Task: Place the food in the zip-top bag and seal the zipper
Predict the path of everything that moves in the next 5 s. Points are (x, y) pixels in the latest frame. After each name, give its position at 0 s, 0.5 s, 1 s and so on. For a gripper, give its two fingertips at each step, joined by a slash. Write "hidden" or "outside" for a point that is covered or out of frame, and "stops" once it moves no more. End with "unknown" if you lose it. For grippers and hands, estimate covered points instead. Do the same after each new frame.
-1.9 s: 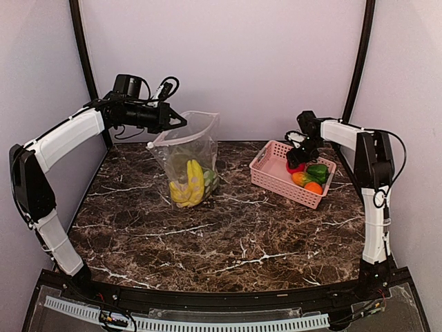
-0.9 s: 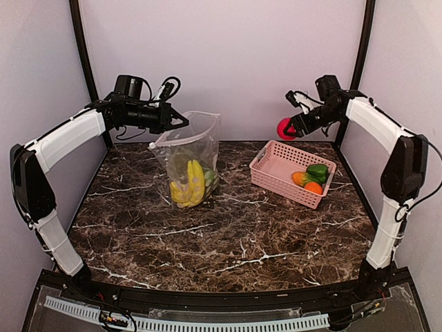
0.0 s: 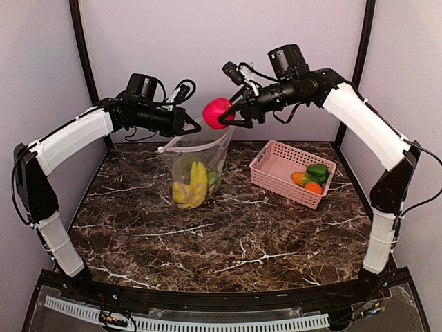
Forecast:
red apple: (218, 113) (208, 141) (201, 182) (199, 191) (200, 192) (201, 194) stops
robot's left gripper: (200, 129)/(200, 129) (199, 129)/(199, 129) (201, 129)/(201, 129) (201, 129)/(201, 129) (201, 132)/(201, 132) (200, 139)/(201, 139) stops
robot's right gripper: (220, 121)/(224, 109) (210, 142)/(217, 128) (212, 142)/(219, 125) (228, 145)/(230, 130) (289, 167)/(294, 158) (312, 183)/(319, 178) (310, 186)/(318, 182) (308, 190)/(317, 185) (309, 180)/(316, 178) (308, 186)/(317, 182) (308, 191)/(319, 188)

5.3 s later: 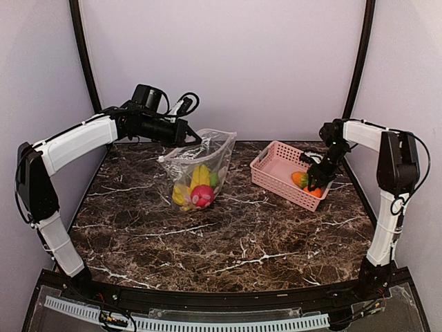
clear zip-top bag: (198, 167) (198, 167) (198, 167) (198, 167) (198, 167) (198, 167) (198, 167) (198, 167) (198, 167) (191, 152) (180, 154)
red apple: (202, 196) (202, 196) (202, 196) (202, 196) (202, 196) (202, 196) (202, 196) (202, 196) (202, 197) (192, 185) (176, 184)
orange-green mango: (305, 181) (305, 181) (305, 180) (305, 180) (300, 166) (267, 127) (225, 111) (210, 126) (212, 166) (207, 170) (193, 174)
orange: (312, 193) (312, 193) (312, 192) (313, 192) (315, 191) (315, 189) (314, 187) stops
yellow bananas: (191, 189) (191, 189) (191, 189) (191, 189) (191, 189) (191, 189) (191, 189) (191, 189) (190, 189) (184, 179) (169, 179)
robot's left gripper: (200, 142)/(201, 142) (200, 142)/(200, 142) (200, 142)/(200, 142) (200, 142)/(200, 142) (200, 142)/(200, 142) (200, 141)/(200, 141) (200, 141)/(200, 141) (200, 141)/(200, 141) (200, 141)/(201, 141) (198, 137)/(198, 137) (176, 107)/(176, 107)
robot's right gripper: (310, 190)/(316, 188) (309, 185)/(316, 183) (303, 179)/(312, 175) (300, 181)/(308, 174) (299, 180)/(306, 173) (257, 126)/(262, 118) (218, 100)/(218, 91) (207, 121)/(206, 112) (208, 129)/(207, 116) (223, 134)/(224, 121) (294, 126)/(302, 119)

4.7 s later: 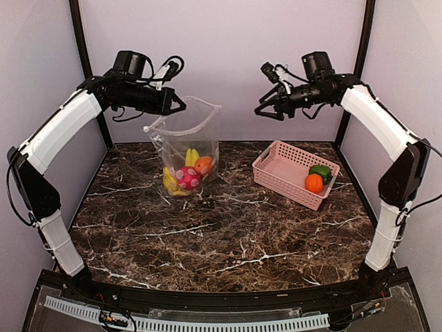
clear zip-top bag: (187, 145) (176, 160) (176, 160) (177, 159) (178, 159) (178, 159) (178, 159) (178, 159) (181, 161) stops
red apple: (187, 178) (171, 188) (173, 188) (174, 189) (175, 189) (175, 190) (175, 190) (175, 190) (179, 191) stops
orange-green mango: (204, 165) (187, 178) (188, 178) (189, 178) (190, 178) (191, 178) (191, 178) (191, 178) (195, 180) (197, 181) (197, 182)
green bell pepper: (320, 174) (320, 174) (320, 174) (320, 175) (319, 175) (307, 163) (276, 133) (241, 117) (202, 122) (191, 134) (183, 165)
yellow bananas: (180, 174) (162, 182) (163, 182) (164, 182) (165, 182) (165, 183) (165, 183) (165, 183) (169, 184) stops
robot's left gripper: (184, 108)/(185, 108) (179, 130)/(180, 130) (180, 130)/(181, 130) (181, 129)/(181, 129) (182, 130)/(183, 130) (183, 131)/(183, 131) stops
robot's right gripper: (256, 113)/(260, 103) (301, 145)/(309, 138) (314, 165)/(322, 159) (318, 176)/(329, 168) (313, 183)/(325, 176) (313, 174)/(322, 169) (283, 139)/(289, 134) (245, 113)/(245, 109) (204, 120)/(203, 112) (191, 138)/(193, 128) (197, 137)/(199, 122)

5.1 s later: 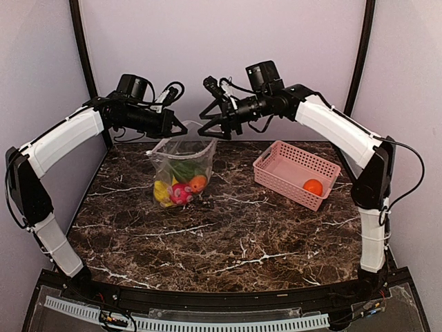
orange: (313, 188) (313, 188) (313, 188) (313, 188) (313, 188) (313, 188) (315, 189) (316, 189) (319, 189) (307, 171) (296, 172)
robot's right gripper: (199, 134)/(201, 119) (194, 158)/(193, 138) (198, 157)/(199, 140) (276, 136)/(282, 127) (305, 173)/(315, 168) (307, 184)/(320, 180) (308, 187)/(322, 182) (309, 189)/(323, 184) (312, 190)/(323, 185) (302, 171)/(313, 167) (289, 173)/(301, 168)

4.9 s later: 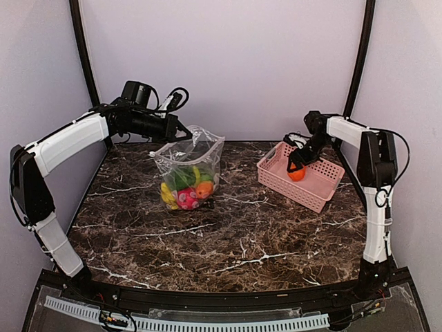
orange: (296, 172) (295, 172) (293, 169) (283, 153) (241, 119) (204, 130) (197, 166) (199, 178) (199, 180) (198, 178) (198, 175)
robot's right gripper: (289, 170)/(301, 166) (292, 182)/(304, 176) (291, 173)/(302, 168) (285, 152)/(295, 148) (245, 118)/(248, 110) (198, 143)/(200, 129) (200, 148)/(205, 129) (218, 145)/(222, 126) (231, 149)/(233, 133) (228, 157)/(228, 145) (225, 151)/(225, 150)

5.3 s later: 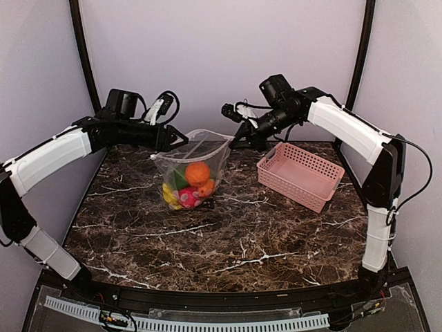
clear zip-top bag: (193, 168) (202, 168) (203, 169) (204, 168) (201, 164) (200, 171) (202, 181) stops
red apple: (189, 197) (198, 198) (199, 199) (200, 197) (192, 195) (192, 199) (196, 206) (195, 208) (193, 209) stops
orange-green mango: (206, 187) (215, 187) (215, 187) (217, 186) (211, 184) (212, 188) (215, 194) (214, 197) (213, 199) (212, 201) (212, 203)
green bell pepper: (182, 176) (189, 179) (189, 179) (190, 178) (187, 175) (185, 181) (184, 188) stops
orange: (198, 174) (207, 175) (208, 175) (209, 173) (209, 167) (208, 170) (207, 177) (207, 179) (207, 181) (207, 183) (208, 185)
yellow bananas: (179, 190) (186, 193) (186, 193) (188, 192) (180, 192) (179, 200) (182, 209) (181, 210) stops
robot's left gripper: (177, 138)/(187, 140) (161, 154)/(171, 161) (169, 157)/(176, 166) (173, 162)/(174, 164) (174, 138)/(174, 138) (188, 140)/(188, 140) (190, 151)/(190, 152) stops
robot's right gripper: (231, 147)/(231, 147) (242, 147)/(242, 146) (242, 147)/(242, 146) (244, 145)/(244, 145) (253, 145)/(254, 140) (219, 127)/(217, 113) (199, 139)/(196, 126) (191, 149)/(188, 137) (189, 148)/(188, 144) (195, 152)/(195, 150) (209, 149)/(209, 147)

